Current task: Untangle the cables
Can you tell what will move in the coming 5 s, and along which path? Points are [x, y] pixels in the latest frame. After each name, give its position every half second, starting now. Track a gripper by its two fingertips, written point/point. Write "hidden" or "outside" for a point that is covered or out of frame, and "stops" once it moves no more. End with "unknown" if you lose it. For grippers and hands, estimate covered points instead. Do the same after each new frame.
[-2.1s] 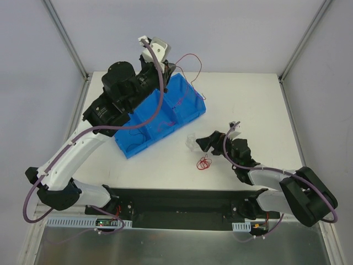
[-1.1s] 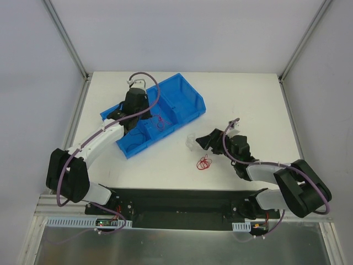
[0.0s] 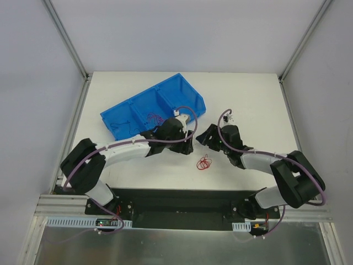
red cable: [204, 163] [204, 163] [204, 163] [204, 163] [204, 163] [198, 165] [191, 167] [188, 166] hidden hidden [176, 161]
white cable: [191, 142] [194, 143] [189, 142] [186, 144] [201, 138] [190, 143] [174, 156] [173, 146] [170, 139] [166, 135] [168, 135]
white cable: [191, 143] [195, 145] [188, 144] [184, 146] [198, 144] [190, 150] [176, 163] [177, 157] [174, 152] [169, 147] [174, 150]
robot's left gripper: [182, 146]/[193, 149] [191, 142]/[192, 142] [175, 138]/[175, 138] [160, 143]/[161, 143] [156, 152]/[168, 158] [157, 137]/[172, 143] [164, 137]/[177, 145] [174, 129]/[174, 129] [171, 126]/[171, 126] [173, 120]/[173, 120] [176, 121]/[176, 121]
robot's right gripper: [197, 137]/[205, 141] [196, 135]/[199, 137] [201, 137]/[201, 137] [209, 130]/[209, 130] [205, 125]/[205, 125] [182, 136]/[182, 136] [167, 145]/[167, 145] [172, 147]/[172, 146] [163, 158]/[168, 152] [157, 168]/[162, 161] [175, 157]/[184, 149]

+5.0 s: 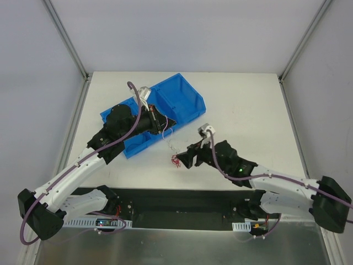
red cable: [176, 161] [176, 164] [178, 167] [185, 161] [185, 160] [191, 158] [194, 154] stops
white cable: [168, 135] [170, 135] [175, 130] [173, 122] [175, 119] [172, 113] [165, 112] [171, 126] [167, 129] [168, 127] [170, 124]
white cable: [174, 150] [174, 150] [180, 153] [177, 149] [179, 149] [185, 155] [184, 159] stops
robot's left gripper: [176, 121]/[176, 121] [182, 127]/[182, 127] [184, 120]/[184, 120] [184, 106]/[184, 107] [187, 107]/[187, 107] [188, 92]/[188, 92] [178, 86]/[178, 86] [180, 114]/[181, 114] [177, 117]/[177, 117] stops
robot's right gripper: [177, 155]/[187, 148] [174, 142]/[185, 136] [176, 151]/[178, 150] [190, 145]/[200, 144] [179, 150]/[187, 146] [188, 149]/[196, 149] [201, 141]/[210, 144] [184, 139]/[197, 130] [182, 147]/[194, 132] [191, 140]/[205, 124] [166, 142]/[178, 129]

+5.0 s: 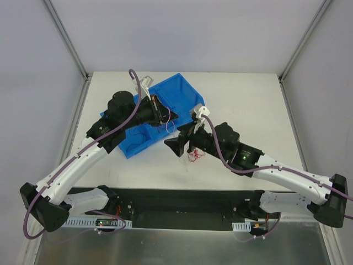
white cable: [170, 124] [169, 121] [182, 102] [181, 91] hidden [177, 98] stops
white cable: [184, 160] [184, 160] [184, 160] [184, 160] [184, 160] [184, 160] [184, 160] [184, 160] [185, 161] [186, 162] [191, 155]
robot's left gripper: [178, 115]/[178, 115] [179, 111]/[179, 111] [138, 118]/[154, 117] [137, 131]/[154, 131] [146, 138]/[162, 138] [158, 147]/[173, 148] [177, 155]/[184, 157] [184, 149]/[188, 151] [187, 150]/[190, 151] [187, 154]/[187, 154] [187, 156]/[187, 156]
robot's right gripper: [165, 140]/[177, 128] [166, 129]/[166, 129] [180, 105]/[180, 105] [179, 82]/[179, 82] [175, 97]/[176, 97] [173, 99]/[181, 97] [197, 125]/[206, 124] [192, 150]/[199, 149] [192, 157]/[195, 158] [191, 156]/[191, 156] [194, 156]/[194, 156]

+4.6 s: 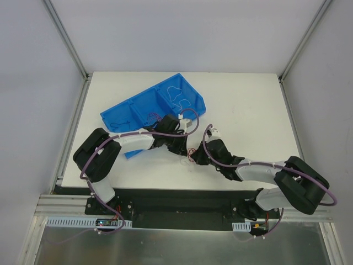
red cable: [192, 155] [189, 154] [185, 153] [182, 154] [182, 154] hidden [182, 154] stops
white cable: [186, 162] [192, 153] [200, 145] [204, 145] [193, 157] [186, 164] [189, 163] [195, 160] [202, 149] [202, 125] [188, 102]
robot's left gripper: [187, 154]/[188, 154] [186, 154]/[186, 154] [189, 135]/[189, 135] [190, 135]/[191, 136] [188, 140]/[193, 148] [195, 153]/[196, 156] [202, 158]/[202, 158] [201, 151]/[201, 151] [192, 140]/[193, 141] [172, 142]/[184, 152] [156, 144]/[170, 154]
robot's right gripper: [191, 155]/[191, 155] [194, 155]/[194, 155] [212, 142]/[212, 142] [219, 145]/[219, 145] [200, 156]/[200, 156] [198, 157]/[198, 157] [196, 151]/[197, 149] [197, 143]/[197, 143] [207, 139]/[207, 139] [205, 118]/[205, 118] [187, 82]/[187, 82]

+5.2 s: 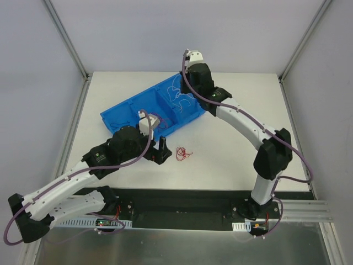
red cable: [182, 154] [182, 154] [182, 154] [182, 154] [182, 154] [184, 155] [189, 157] [198, 158] [199, 155] [196, 151] [197, 150]
white cable: [181, 95] [183, 103] stops
robot's left gripper: [157, 143]/[172, 152] [160, 140]/[174, 145] [172, 151]/[180, 152] [171, 158]/[180, 160] [172, 158]/[180, 159] [174, 156]/[182, 157] [177, 159]/[185, 161] [187, 150]/[191, 155] [186, 144]/[189, 151] [188, 148]/[192, 154] [191, 151]/[191, 151]
robot's right gripper: [182, 81]/[182, 81] [178, 97]/[186, 95] [188, 133]/[199, 130] [190, 152]/[198, 151] [186, 152]/[192, 152] [191, 153]/[191, 153] [195, 153]/[195, 153] [201, 147]/[201, 147] [201, 147]/[201, 147] [201, 142]/[201, 142] [201, 141]/[201, 141]

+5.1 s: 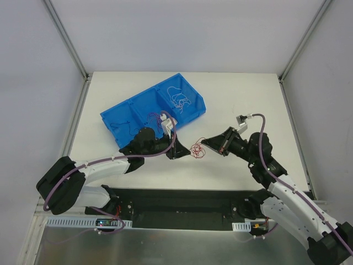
red cable: [197, 150] [213, 145] [217, 147] [223, 152] [228, 155] [207, 149] [180, 133] [164, 118] [159, 120] stops
robot's left gripper: [191, 151]/[191, 151] [183, 156]/[183, 156] [167, 152]/[167, 152] [154, 153]/[155, 153] [152, 153]/[152, 153] [156, 146]/[156, 146] [153, 117]/[153, 117] [144, 109]/[148, 107] [133, 114]/[144, 109] [137, 126]/[148, 124] [168, 149]/[177, 155]
robot's right gripper: [202, 141]/[202, 141] [246, 130]/[246, 130] [275, 142]/[275, 142] [301, 151]/[301, 151] [313, 156]/[313, 156] [279, 142]/[279, 142] [211, 124]/[211, 124] [170, 92]/[170, 92] [150, 107]/[150, 107] [155, 111]/[166, 107] [203, 138]/[218, 133]

